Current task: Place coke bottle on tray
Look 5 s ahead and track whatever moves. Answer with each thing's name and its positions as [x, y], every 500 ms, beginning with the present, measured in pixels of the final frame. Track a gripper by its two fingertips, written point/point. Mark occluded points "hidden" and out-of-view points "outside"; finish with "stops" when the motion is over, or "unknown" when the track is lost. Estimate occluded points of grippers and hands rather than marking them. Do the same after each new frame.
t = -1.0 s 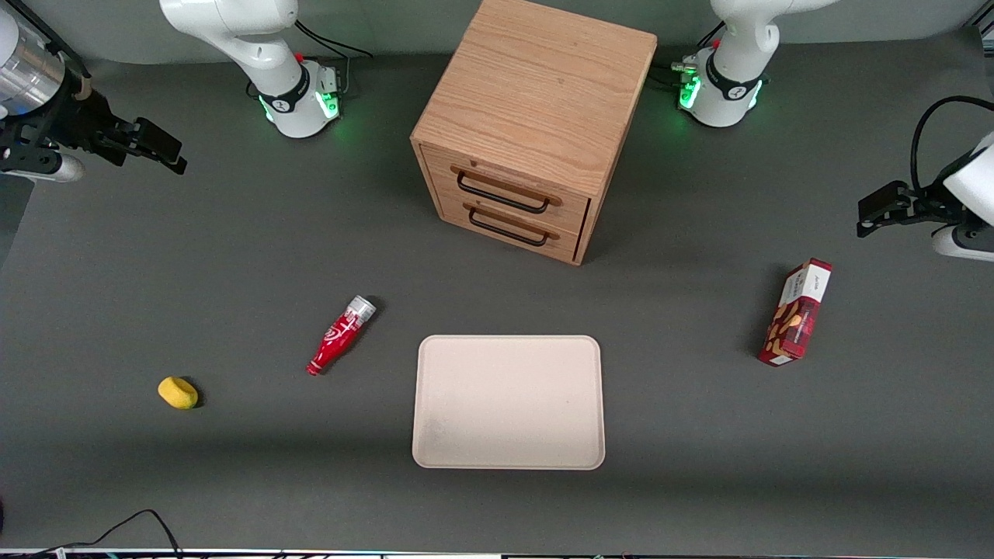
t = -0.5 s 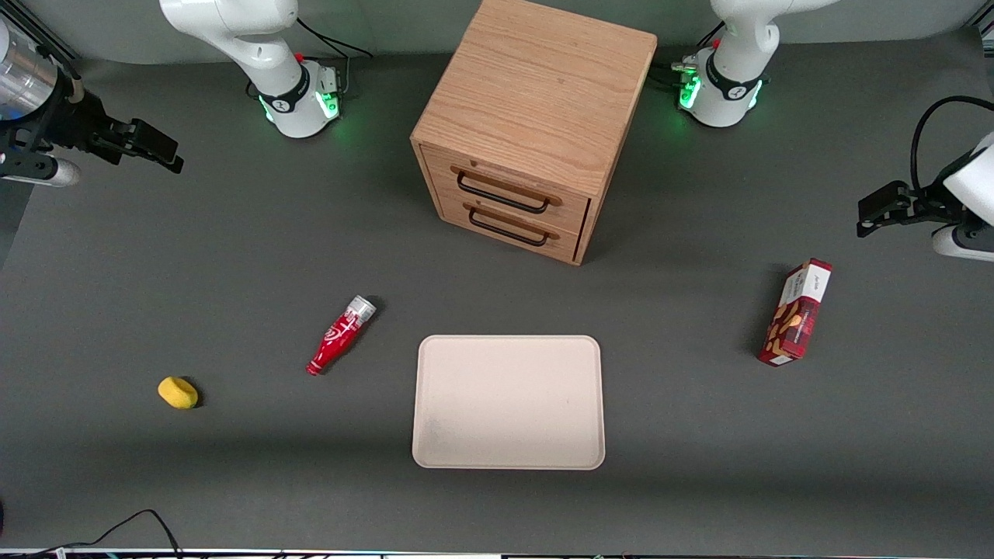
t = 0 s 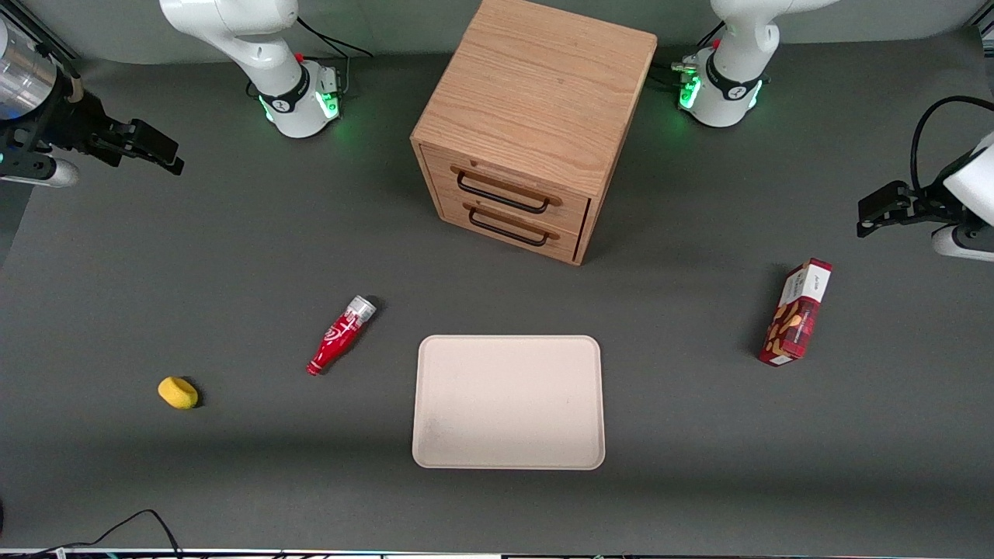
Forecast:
red coke bottle: [342, 334] [342, 334] [342, 334] [342, 334] [342, 334] [342, 334] [340, 334] [297, 330] [290, 319] [364, 336] [393, 355]
gripper: [123, 162]/[179, 170] [194, 210]/[245, 229] [292, 280]/[330, 308] [332, 297]/[364, 325] [332, 313]/[362, 338] [330, 322]/[356, 345] [334, 329]/[351, 343] [286, 324]/[310, 336] [268, 309]/[299, 315] [367, 342]/[396, 344] [411, 365]/[436, 368]

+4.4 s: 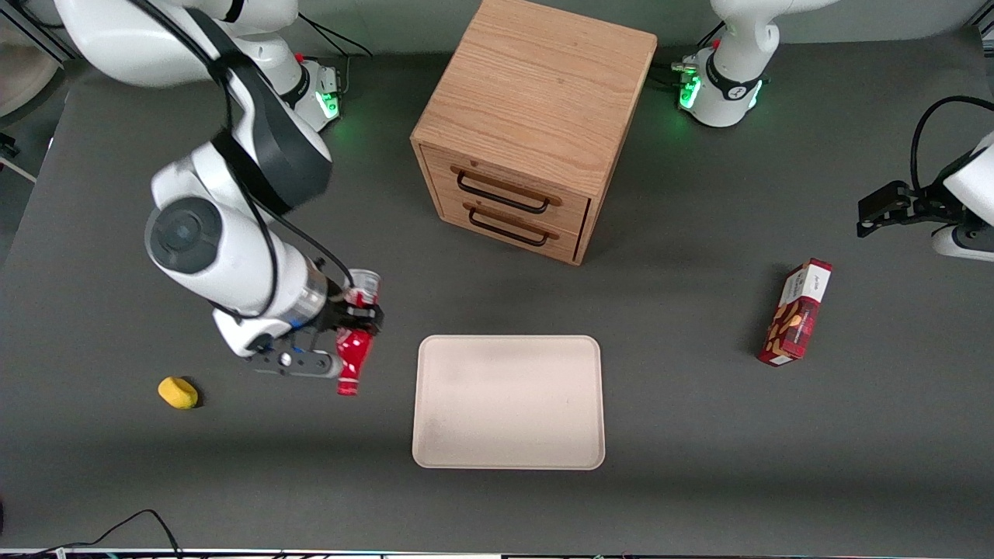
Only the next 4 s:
red coke bottle: [356, 331] [385, 350] [414, 369] [436, 384] stops
gripper: [346, 328]/[376, 330] [403, 363]/[429, 366] [422, 371]/[446, 373] [427, 381]/[450, 383] [417, 385]/[454, 387] [414, 386]/[455, 387] [375, 386]/[421, 390] [272, 322]/[328, 328] [135, 205]/[197, 219]

